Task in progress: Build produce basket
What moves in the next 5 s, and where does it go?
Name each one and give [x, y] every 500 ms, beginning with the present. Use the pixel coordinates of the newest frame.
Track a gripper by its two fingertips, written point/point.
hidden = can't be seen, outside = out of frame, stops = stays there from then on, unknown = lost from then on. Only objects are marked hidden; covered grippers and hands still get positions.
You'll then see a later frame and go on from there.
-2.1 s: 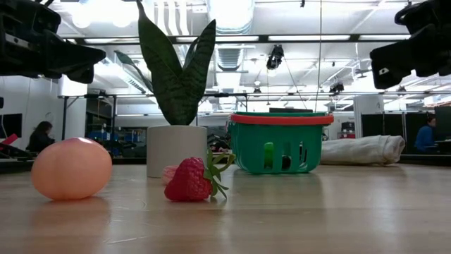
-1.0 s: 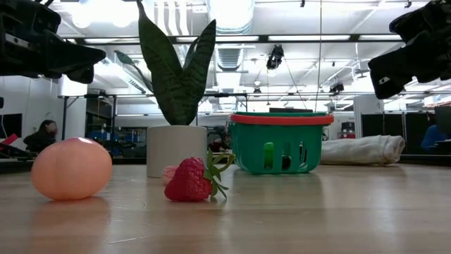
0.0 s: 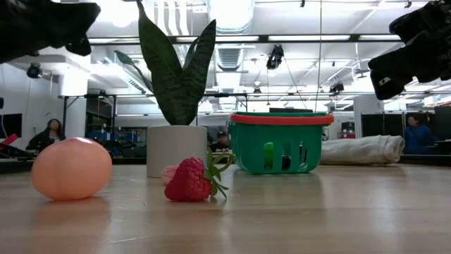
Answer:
robot's left gripper: [102, 12]/[99, 9] outside outside outside outside outside outside outside outside outside outside

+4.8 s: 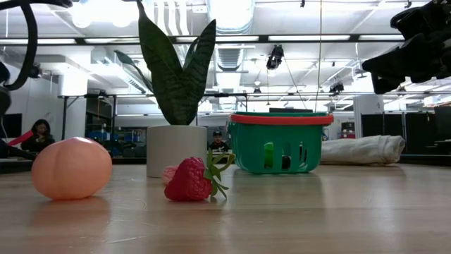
green toy fruit: hidden hidden hidden hidden hidden hidden [1, 108] [45, 84] [99, 54] [173, 17] hidden
robot's left gripper: outside outside outside outside outside outside outside [47, 94]/[53, 85] [119, 60]/[120, 41] [202, 8]/outside outside

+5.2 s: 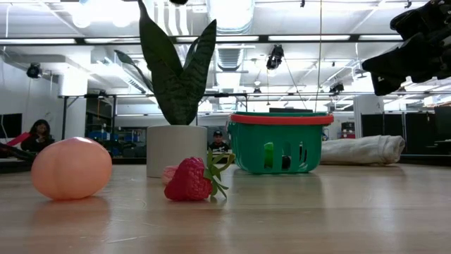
green toy fruit: hidden hidden [259, 20] [259, 51] [271, 82] [269, 99] [264, 109] [258, 118] [263, 150] stops
robot's left gripper: outside outside [254, 22]/[258, 9] [262, 51]/[264, 42] [272, 81]/[274, 74] [268, 96]/[268, 91] [257, 108]/[258, 107] [254, 111]/[255, 109] [257, 105]/[257, 103] [271, 31]/[267, 21] outside

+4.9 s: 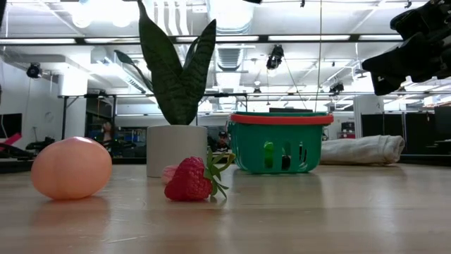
toy peach: [72, 169] [72, 169] [72, 169] [72, 169] [72, 169] [70, 169] [69, 169] [68, 169] [70, 160] [72, 146] [156, 35]
robot's left gripper: outside outside outside [134, 18]/outside [109, 87]/[95, 69] [98, 123]/[80, 118] [98, 153]/[75, 159] [97, 174]/[70, 189] [94, 175]/[72, 186] [96, 147]/[75, 149] [192, 46]/[186, 21]

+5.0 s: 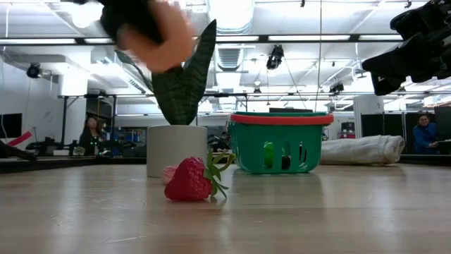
toy peach: [156, 35] [242, 16] [267, 12] [292, 7] [280, 31] [268, 76] [274, 104] [274, 117] [277, 122] [284, 150] [284, 150]
robot's left gripper: [192, 46]/[186, 21] [256, 21]/[256, 3] outside [292, 11]/[295, 3] [277, 33]/[279, 27] [269, 80]/[272, 76] [273, 103]/[276, 100] [274, 112]/[277, 109] [274, 111]/[277, 108] [275, 104]/[281, 99] [291, 2]/outside

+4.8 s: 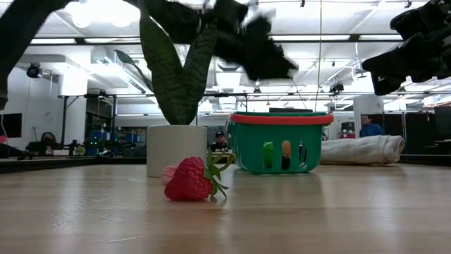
robot's left gripper: [290, 52]/[293, 45] outside [200, 27]/[196, 11] [179, 89]/[180, 81] [166, 94]/[172, 81] [111, 55]/[114, 32] [109, 90]/[127, 88] [129, 138]/[160, 149] [139, 164]/[166, 174] [165, 159]/[191, 172] [175, 162]/[201, 176]

